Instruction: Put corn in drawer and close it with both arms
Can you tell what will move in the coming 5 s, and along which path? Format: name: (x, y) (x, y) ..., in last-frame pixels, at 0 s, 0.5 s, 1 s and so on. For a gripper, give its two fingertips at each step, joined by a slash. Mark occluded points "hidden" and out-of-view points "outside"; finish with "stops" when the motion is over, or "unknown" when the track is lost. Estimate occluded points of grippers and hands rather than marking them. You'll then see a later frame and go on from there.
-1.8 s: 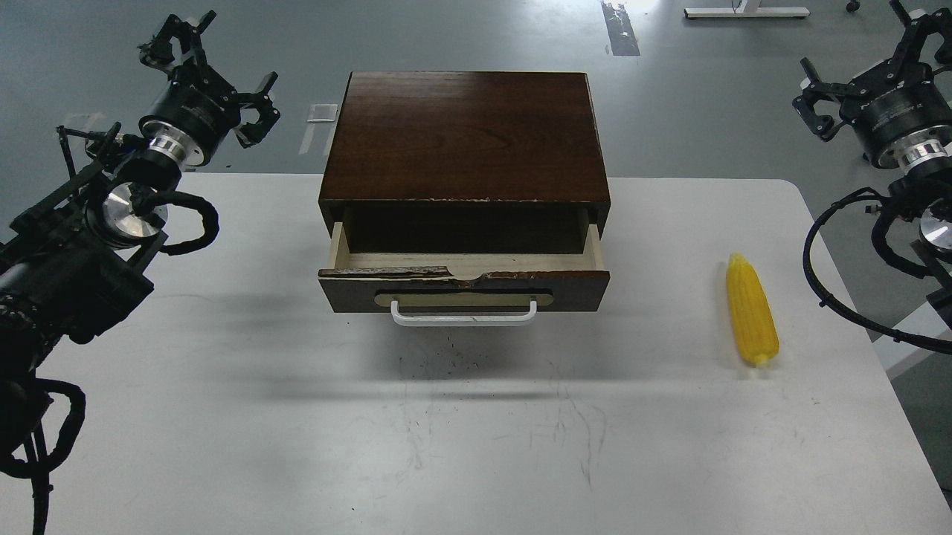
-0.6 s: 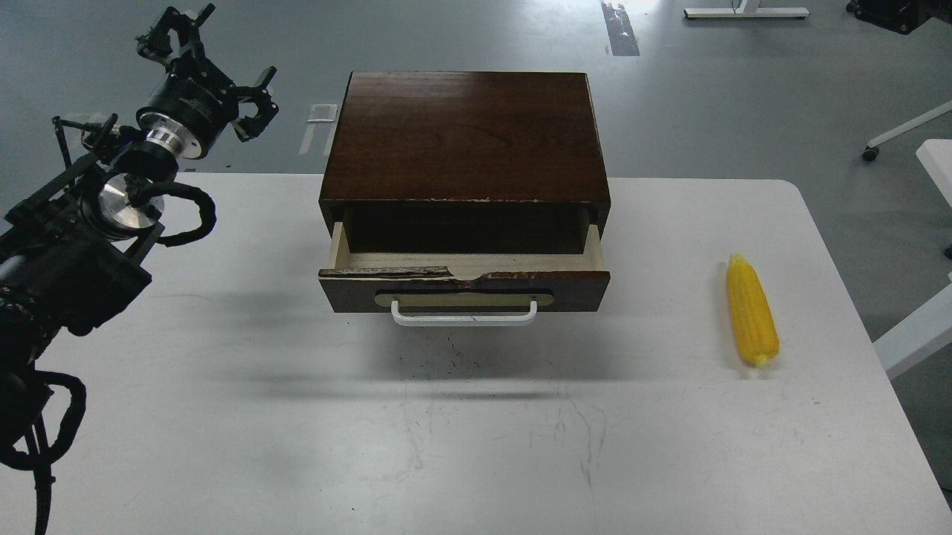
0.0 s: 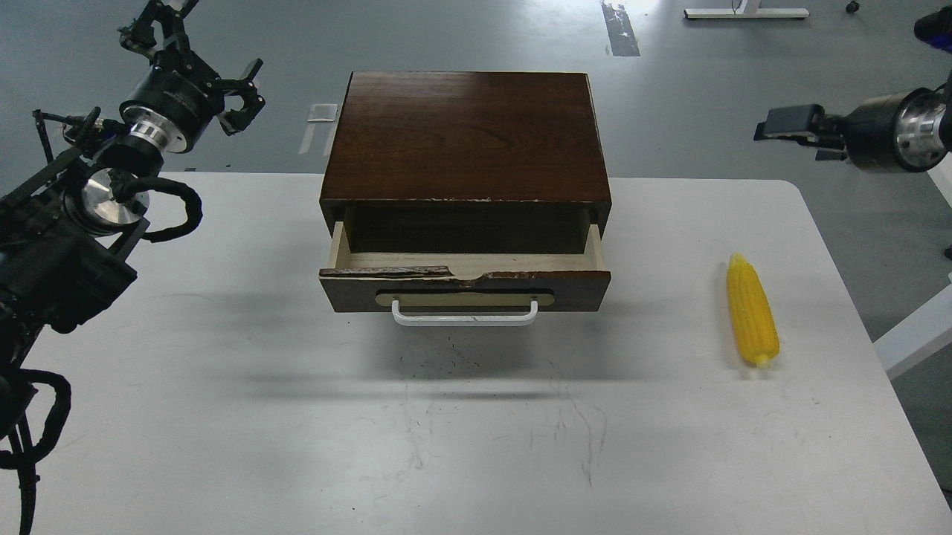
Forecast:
yellow corn cob: (751, 309) (749, 309) (747, 309) (729, 204) (689, 34) (513, 87) (468, 187) (469, 246) (456, 247) stops
robot's left gripper: outside/(248, 51) outside/(239, 57) (178, 8)/(239, 64) (164, 5)/(227, 62) (157, 0)/(221, 57) (162, 2)/(223, 62) (152, 2)/(213, 62) outside/(193, 52) outside/(190, 51) outside/(202, 38) outside/(318, 14)
robot's right gripper: (760, 144)/(813, 162) (734, 253)/(782, 267) (727, 290)/(759, 299) (736, 292)/(740, 293) (696, 16)/(701, 18) (501, 75)/(504, 70) (477, 206)/(479, 189) (476, 248)/(482, 199) (476, 242)/(485, 184) (548, 35)/outside outside

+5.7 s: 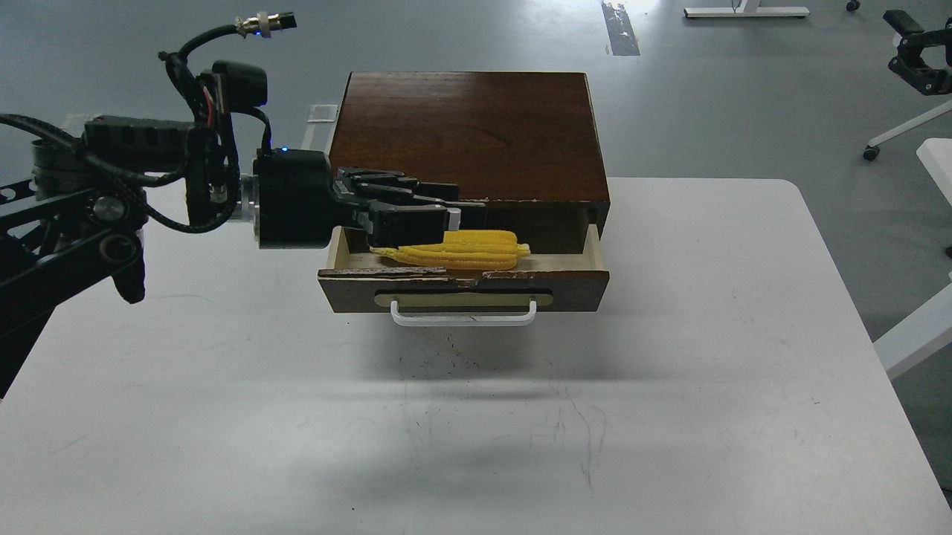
wooden drawer with white handle: (464, 265) (464, 265) (464, 265) (464, 265) (464, 265) (463, 260) (463, 253) (463, 243) (464, 229) (464, 223) (465, 221)
robot's left gripper: (478, 206)/(477, 206) (470, 310)/(470, 310) (474, 348)/(474, 348) (458, 343)/(458, 343) (445, 334)/(445, 334) (437, 322)/(437, 322) (435, 308)/(435, 308) (430, 294)/(430, 294) (430, 280)/(430, 280) (430, 265)/(430, 265) (426, 259)/(426, 259)
robot's right gripper: outside/(897, 7) outside/(911, 9) (926, 38)/(867, 112) (929, 66)/(867, 136) (942, 54)/(874, 125) (946, 48)/(877, 119) (950, 46)/(880, 117) (951, 47)/(881, 118) (950, 49)/(881, 120) outside/(887, 119) outside/(900, 115)

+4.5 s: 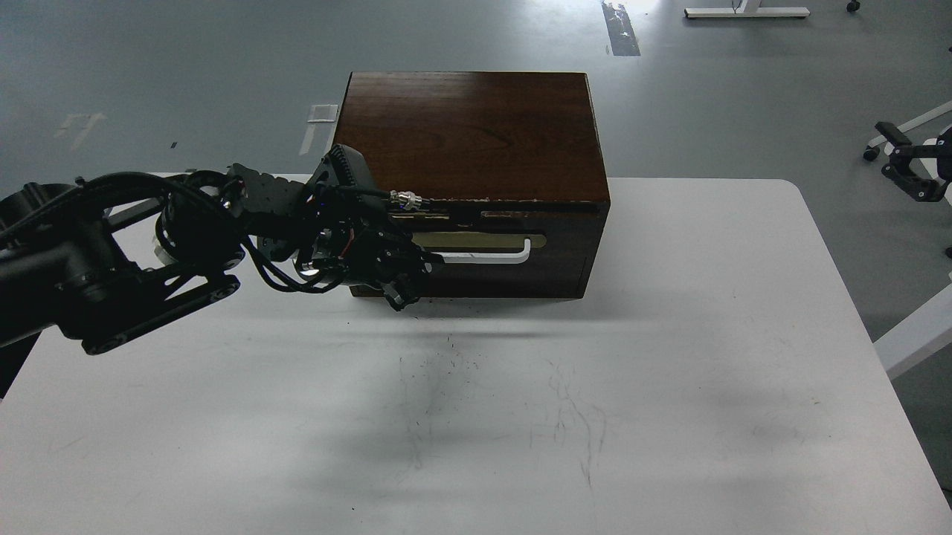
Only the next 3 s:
robot's left gripper: (430, 264)/(430, 264) (427, 258)/(427, 258) (455, 262)/(455, 262) (434, 140)/(410, 137) outside/(213, 14) outside/(187, 38) (158, 41)/(221, 89)
robot's right gripper: outside/(889, 119) outside/(900, 115) outside/(905, 114) outside outside/(936, 47) outside/(898, 38) (920, 41)/(837, 87)

